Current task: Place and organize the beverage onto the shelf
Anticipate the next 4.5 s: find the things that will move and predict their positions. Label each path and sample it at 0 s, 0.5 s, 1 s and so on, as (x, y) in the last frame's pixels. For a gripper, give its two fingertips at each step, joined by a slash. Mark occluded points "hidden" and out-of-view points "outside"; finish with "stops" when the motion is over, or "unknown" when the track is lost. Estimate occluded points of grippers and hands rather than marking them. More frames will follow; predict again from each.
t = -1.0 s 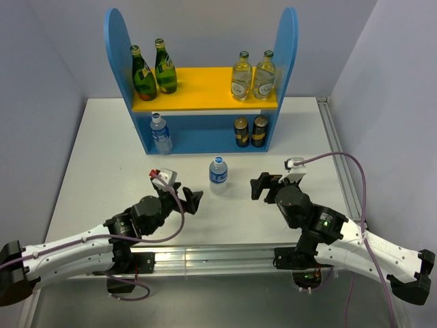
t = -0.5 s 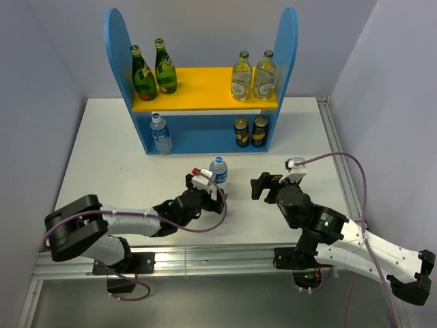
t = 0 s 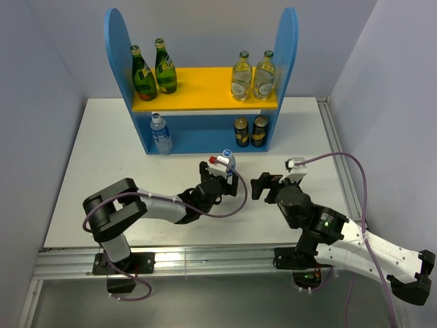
blue-label plastic water bottle: (227, 167) (225, 165) (201, 153) (175, 135) (174, 129) stops
blue-label plastic water bottle: (160, 134) (160, 134) (160, 134) (158, 132) (155, 127) stops
robot's left gripper: (217, 169)/(238, 177) (221, 163)/(234, 166) (193, 150)/(207, 152) (169, 136)/(182, 134) (166, 130)/(184, 127) (165, 130)/(187, 127) (165, 131)/(187, 128) (164, 152)/(188, 147) (148, 153)/(176, 147) (127, 156)/(156, 150)
robot's right gripper: (252, 180)/(275, 180) (252, 180)/(274, 180) (251, 180)/(274, 180) (251, 181)/(274, 180) (251, 181)/(274, 181) (250, 181)/(273, 181) (252, 180)/(275, 180) (252, 180)/(274, 180) (277, 146)/(299, 146) (279, 149)/(302, 148)

